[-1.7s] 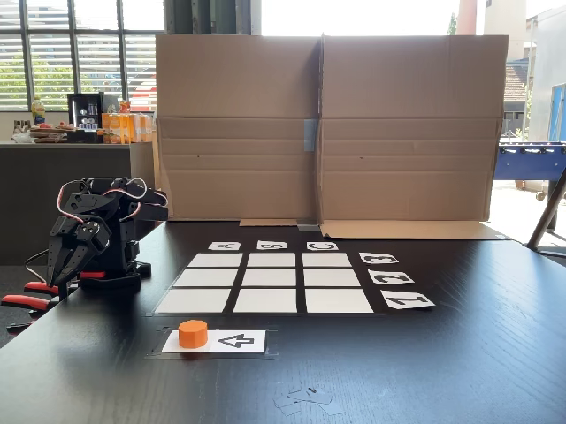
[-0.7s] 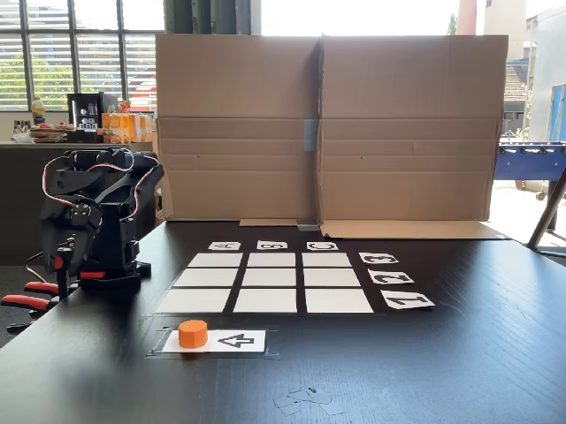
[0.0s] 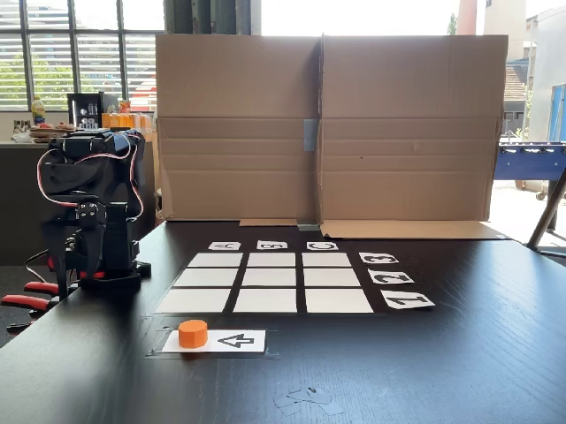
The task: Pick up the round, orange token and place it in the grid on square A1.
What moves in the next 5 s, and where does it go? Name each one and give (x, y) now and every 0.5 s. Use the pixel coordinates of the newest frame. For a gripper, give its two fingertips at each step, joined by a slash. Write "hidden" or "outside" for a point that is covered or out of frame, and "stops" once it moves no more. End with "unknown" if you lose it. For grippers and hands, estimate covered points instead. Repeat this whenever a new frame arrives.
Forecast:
orange token: (193, 334) (193, 334) (193, 334) (193, 334) (193, 334) (193, 334) (193, 334) (193, 334) (192, 334) (190, 332) (189, 308)
black robot gripper: (58, 274)/(91, 276) (86, 284)/(125, 281) (114, 295)/(158, 287) (139, 305)/(188, 294) (150, 318)/(202, 306) (159, 331)/(213, 318) (165, 342)/(218, 328) (171, 342)/(221, 329) (174, 342)/(212, 335) (175, 339)/(209, 333) (175, 315)/(207, 309)

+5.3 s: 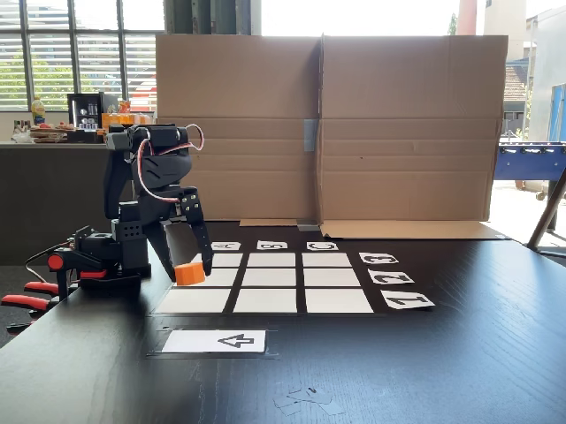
orange token: (189, 274) (187, 238) (173, 243) (172, 264) (174, 288) (184, 289) (191, 290) stops
black robot gripper: (174, 282)/(208, 276) (172, 246)/(204, 238) (160, 250)/(188, 244) (160, 270)/(187, 264) (162, 294)/(189, 285) (172, 295)/(198, 289) (179, 296)/(205, 288) (180, 298)/(208, 290) (179, 299)/(215, 287) (140, 276)/(177, 266) (92, 248)/(129, 241)

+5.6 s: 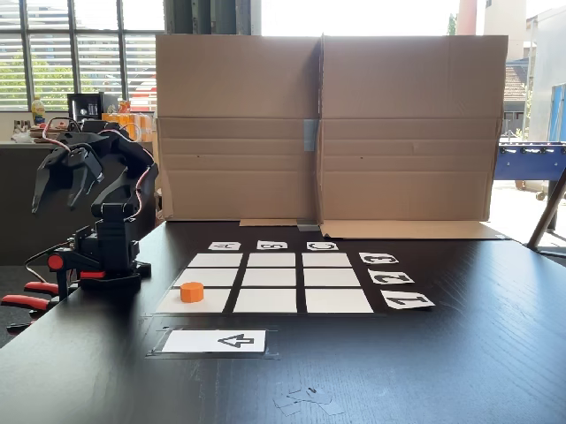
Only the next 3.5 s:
black robot gripper: (34, 213)/(71, 210) (41, 266)/(65, 272) (45, 277)/(59, 280) (49, 288)/(53, 287) stops

